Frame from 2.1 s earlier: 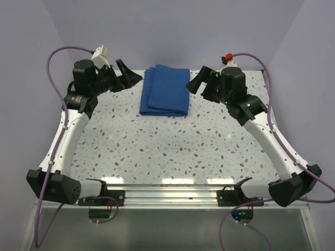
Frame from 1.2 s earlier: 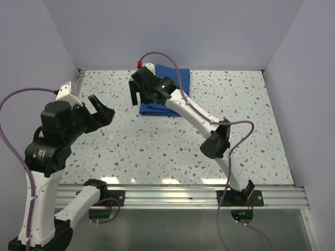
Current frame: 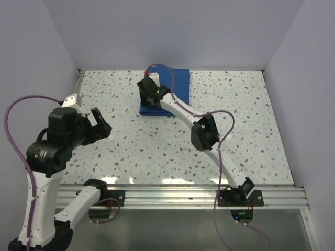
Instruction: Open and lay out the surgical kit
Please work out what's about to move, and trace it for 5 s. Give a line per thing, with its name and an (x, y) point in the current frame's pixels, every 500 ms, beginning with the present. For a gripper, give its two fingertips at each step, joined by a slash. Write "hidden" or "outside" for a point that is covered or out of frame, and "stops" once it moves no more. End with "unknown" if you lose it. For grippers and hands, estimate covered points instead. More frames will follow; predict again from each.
blue surgical cloth: (165, 92) (165, 92) (166, 93) (187, 95) (187, 95) (187, 95) (187, 95) (187, 95) (187, 95) (185, 95) (166, 92)
robot's left gripper: (91, 134)/(111, 127) (93, 132)/(113, 126) (97, 127)/(116, 121) (116, 113)/(133, 108) (167, 98)/(183, 101) (175, 112)/(189, 117) (173, 106)/(186, 110) (169, 97)/(182, 99) (171, 109)/(183, 113) (176, 109)/(176, 109) (91, 92)/(103, 88)
robot's right gripper: (147, 103)/(161, 101) (152, 107)/(155, 107) (168, 91)/(169, 91) (216, 101)/(233, 100) (227, 98)/(247, 102) (225, 99)/(246, 102) (222, 100)/(243, 103) (222, 103)/(243, 105) (221, 104)/(242, 105) (219, 105)/(239, 106) (205, 83)/(223, 83)

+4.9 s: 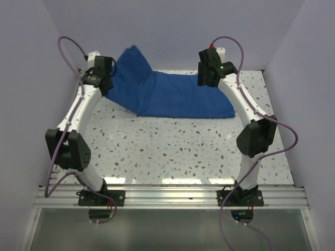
blue surgical cloth: (166, 91) (167, 95) (167, 95) (167, 95) (167, 95) (167, 95) (167, 95) (167, 95) (167, 95) (167, 96) (171, 106)
robot's left gripper: (99, 89)/(106, 86) (84, 122)/(102, 116) (87, 144)/(105, 135) (90, 145)/(108, 136) (92, 146)/(111, 137) (93, 146)/(111, 138) (93, 146)/(112, 138) (93, 146)/(112, 138) (92, 129)/(111, 120) (95, 124)/(114, 117) (99, 114)/(118, 107)
robot's right gripper: (206, 84)/(225, 84) (210, 78)/(226, 81) (217, 77)/(230, 81) (217, 75)/(226, 79) (216, 75)/(226, 79) (217, 77)/(226, 81) (220, 79)/(226, 81) (220, 80)/(220, 80) (200, 74)/(200, 74) (198, 109)/(198, 109) (227, 139)/(227, 139)

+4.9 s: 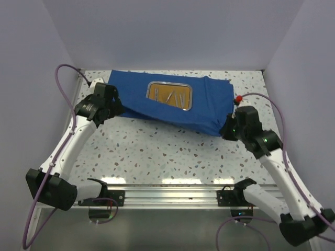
blue surgical cloth: (172, 101) (164, 132) (164, 132) (164, 131) (167, 127) (170, 123) stops
steel tray with orange liner: (169, 96) (172, 102) (172, 102) (172, 102) (173, 98) (173, 95) stops
pointed steel tweezers: (170, 97) (172, 103) (172, 103) (172, 103) (173, 98) (173, 96) stops
robot's left gripper: (98, 117)/(118, 110) (98, 109)/(117, 102) (101, 127)/(120, 121) (102, 113)/(119, 106) (103, 115)/(120, 108) (109, 103)/(124, 96) (113, 105)/(128, 101) (96, 107)/(110, 100) (122, 90)/(137, 86) (139, 93)/(154, 91) (146, 96)/(153, 95)
robot's right gripper: (221, 131)/(221, 131) (220, 157)/(240, 164) (209, 124)/(225, 129) (218, 103)/(218, 103) (217, 94)/(217, 94) (208, 79)/(214, 83) (221, 71)/(230, 78) (231, 73)/(242, 81) (225, 92)/(235, 99) (223, 101)/(234, 108) (225, 102)/(237, 108)

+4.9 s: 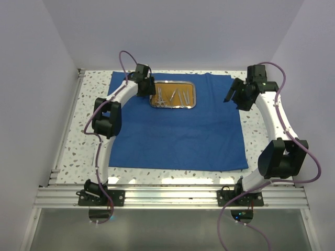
steel tray with orange liner: (173, 95) (173, 95) (173, 95) (172, 95) (149, 90) (136, 87) stops
pointed steel tweezers: (173, 95) (173, 95) (173, 95) (172, 96) (148, 90) (136, 87) (135, 87) hidden hidden hidden hidden
robot's left gripper: (145, 96)/(155, 94) (149, 96)/(153, 96) (152, 96)/(152, 96) (150, 96)/(150, 96) (122, 92)/(122, 92) (113, 89)/(113, 89) (102, 86)/(114, 81) (136, 91)/(149, 90) (136, 93)/(147, 92) (134, 94)/(143, 93) (131, 95)/(140, 94)
robot's right gripper: (225, 101)/(237, 108) (224, 103)/(236, 109) (222, 119)/(225, 120) (223, 119)/(223, 119) (224, 120)/(224, 120) (224, 120)/(224, 120) (220, 116)/(234, 122) (223, 109)/(239, 115) (221, 114)/(236, 120) stops

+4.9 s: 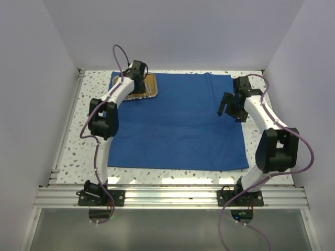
robot's left gripper: (131, 94)/(140, 93) (135, 96)/(135, 96) (136, 91)/(136, 91) (144, 104)/(144, 104) (189, 114)/(189, 114) (206, 146)/(206, 146) (211, 154)/(211, 154) (206, 150)/(221, 151) (136, 76)/(151, 71) (126, 83)/(137, 80) (133, 92)/(140, 90)
robot's right gripper: (220, 116)/(235, 121) (221, 116)/(236, 121) (220, 116)/(234, 121) (220, 116)/(235, 121) (222, 119)/(237, 125) (236, 125)/(253, 133) (242, 137)/(260, 146) (235, 140)/(252, 148) (232, 131)/(250, 138) (230, 117)/(248, 124) (229, 117)/(247, 123)

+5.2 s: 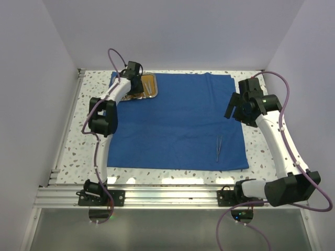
robot's left gripper: (133, 94)/(140, 92) (137, 93)/(137, 93) (137, 85)/(137, 85) (134, 85)/(134, 85) (131, 93)/(142, 90) (133, 95)/(141, 94) (136, 95)/(142, 94) (135, 96)/(141, 94) (137, 96)/(139, 95) (138, 95)/(138, 95) (166, 94)/(166, 94)
robot's right gripper: (229, 117)/(247, 123) (228, 117)/(246, 123) (228, 116)/(245, 121) (227, 119)/(244, 125) (227, 121)/(244, 127) (226, 124)/(244, 129) (226, 125)/(244, 130) (226, 125)/(244, 130) (227, 125)/(244, 130) (227, 125)/(244, 130) (231, 125)/(249, 131)

